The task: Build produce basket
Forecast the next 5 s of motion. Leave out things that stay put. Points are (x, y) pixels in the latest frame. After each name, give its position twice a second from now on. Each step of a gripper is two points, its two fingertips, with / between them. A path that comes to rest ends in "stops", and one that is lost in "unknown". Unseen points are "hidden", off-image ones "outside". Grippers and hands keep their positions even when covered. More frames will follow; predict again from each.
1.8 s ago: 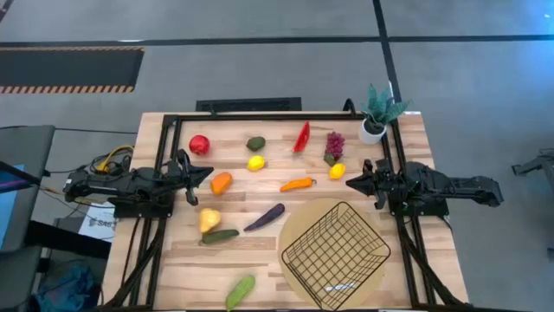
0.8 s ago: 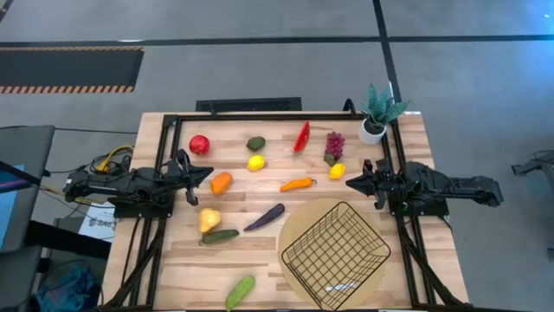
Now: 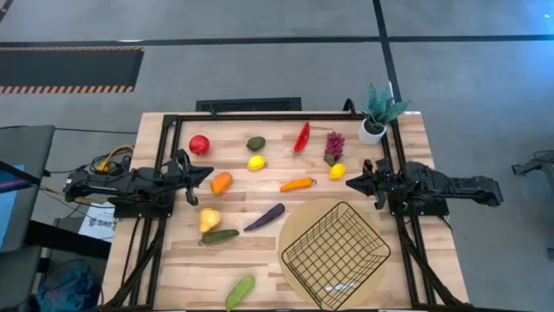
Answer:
robot's left gripper: (215, 170)/(215, 170) (215, 170)/(215, 170) (214, 169)/(214, 169) (214, 169)/(214, 169) (210, 164)/(209, 166) (201, 151)/(202, 159) (220, 159)/(224, 170) (248, 174)/(252, 185) (284, 169)/(286, 181) (296, 176)/(298, 187) (297, 174)/(300, 185)
robot's right gripper: (346, 184)/(346, 182) (346, 184)/(346, 182) (346, 183)/(345, 181) (347, 177)/(347, 176) (362, 156)/(361, 154) (374, 138)/(373, 134) (368, 124)/(369, 119) (370, 132)/(369, 126) (372, 137)/(371, 130) (418, 133)/(413, 123) (418, 141)/(412, 131)

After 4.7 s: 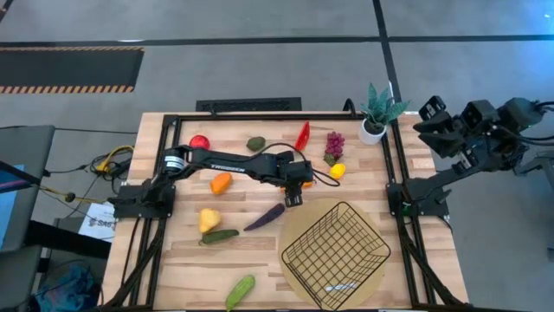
robot's left gripper: (296, 176)/(298, 187) (296, 175)/(299, 186) (265, 155)/(268, 167) (247, 149)/(252, 161) (211, 148)/(218, 159) (200, 151)/(207, 162) stops
robot's right gripper: (419, 138)/(412, 128) (415, 142)/(409, 132) (371, 157)/(368, 148) (340, 164)/(342, 156) (329, 179)/(331, 173) (301, 191)/(302, 184) (294, 194)/(294, 185) (295, 186)/(295, 175) (294, 191)/(295, 181) (297, 193)/(297, 184) (298, 186)/(299, 183)

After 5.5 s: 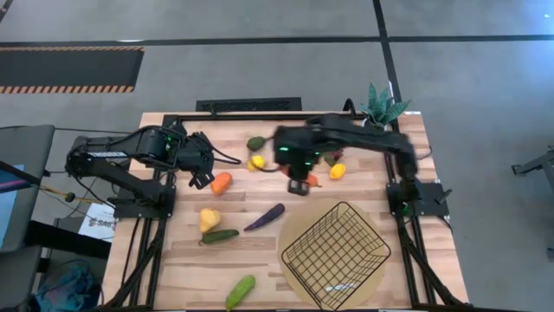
orange carrot: (300, 176) hidden hidden hidden (351, 238) (349, 242) (351, 245) (346, 249) (345, 251) (340, 251) (337, 250)
black wire basket: (335, 256) (335, 256) (335, 256) (335, 256) (335, 256) (335, 256) (335, 256) (329, 261) (324, 265) stops
robot's left gripper: (200, 151)/(207, 162) (201, 153)/(208, 164) (202, 157)/(208, 168) (202, 162)/(208, 172) (204, 161)/(210, 172) stops
robot's right gripper: (291, 179)/(291, 175) (321, 220)/(323, 217) (323, 273)/(325, 270) (340, 262)/(342, 259) (346, 233)/(349, 230) (339, 241)/(341, 239) (344, 244)/(345, 241) (336, 248)/(338, 246) (337, 247)/(339, 245) (336, 247)/(341, 240) (332, 246)/(335, 243)

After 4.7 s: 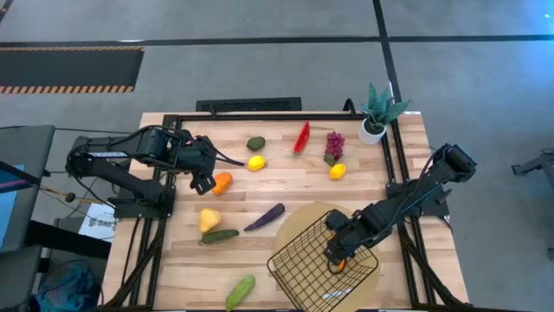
orange carrot: (338, 251) (337, 249) (340, 245) (343, 241) stops
black wire basket: (323, 265) (323, 265) (328, 261) (332, 257) stops
robot's left gripper: (205, 159)/(211, 170) (205, 158)/(211, 170) (205, 158)/(211, 170) (200, 159)/(206, 170) (200, 182)/(203, 194) (234, 185)/(239, 197) (246, 202)/(250, 216) (253, 208)/(259, 220) (253, 211)/(259, 224) (253, 214)/(258, 227) (254, 219)/(259, 231)
robot's right gripper: (334, 246)/(338, 241) (338, 241)/(339, 240) (353, 222)/(353, 222) (323, 209)/(323, 208) (321, 184)/(322, 183) (324, 195)/(325, 192) (334, 210)/(335, 207) (338, 209)/(339, 208) stops

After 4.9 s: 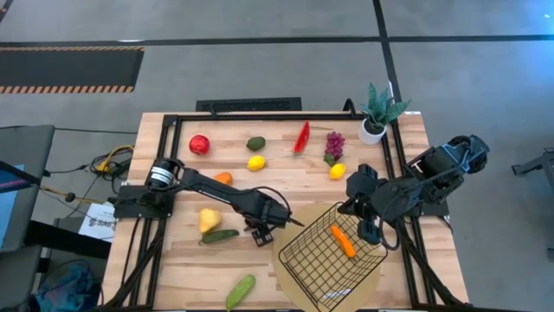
purple eggplant: (266, 218) (266, 216) (270, 207) (274, 197) (280, 199) (261, 170) (256, 166) (250, 162) (244, 158) (243, 156) (257, 145)
robot's left gripper: (254, 218)/(259, 230) (256, 222)/(258, 227) (254, 207)/(254, 208) (266, 209)/(266, 210) (276, 205)/(276, 206) (258, 181)/(258, 183) (245, 179)/(245, 181) (241, 173)/(241, 175) (243, 171)/(243, 173) (244, 171)/(245, 173) (243, 168)/(244, 183)
robot's right gripper: (338, 213)/(338, 211) (338, 213)/(338, 211) (340, 209)/(340, 207) (344, 179)/(344, 179) (333, 164)/(333, 163) (292, 182)/(292, 181) (263, 162)/(265, 150) (250, 178)/(252, 156) (247, 164)/(250, 142) (240, 157)/(243, 136) (244, 151)/(245, 142)

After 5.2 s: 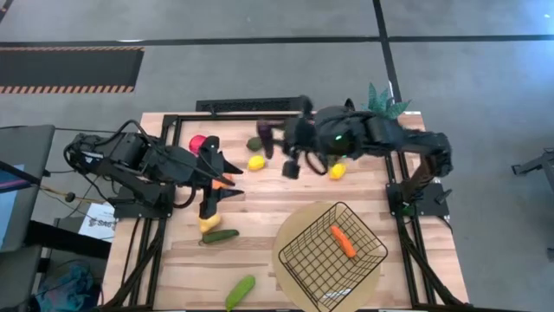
purple eggplant: (265, 140) (289, 178) (314, 216) (338, 255) (344, 254) (344, 253) (342, 252) (341, 252) stops
robot's left gripper: (243, 173)/(243, 190) (241, 170)/(242, 188) (240, 167)/(241, 185) (239, 168)/(240, 186) (239, 168)/(240, 185) (239, 166)/(241, 184) (239, 166)/(241, 184) (239, 166)/(241, 184) (239, 166)/(241, 184) (239, 166)/(241, 183) (213, 158)/(221, 172)
robot's right gripper: (264, 137)/(266, 129) (324, 191)/(327, 185) (336, 243)/(341, 238) (333, 241)/(337, 236) (334, 242)/(338, 237) (333, 242)/(336, 237) (332, 242)/(335, 237) (331, 242)/(334, 238) (329, 245)/(334, 236) (326, 243)/(334, 231) (316, 219)/(323, 207)

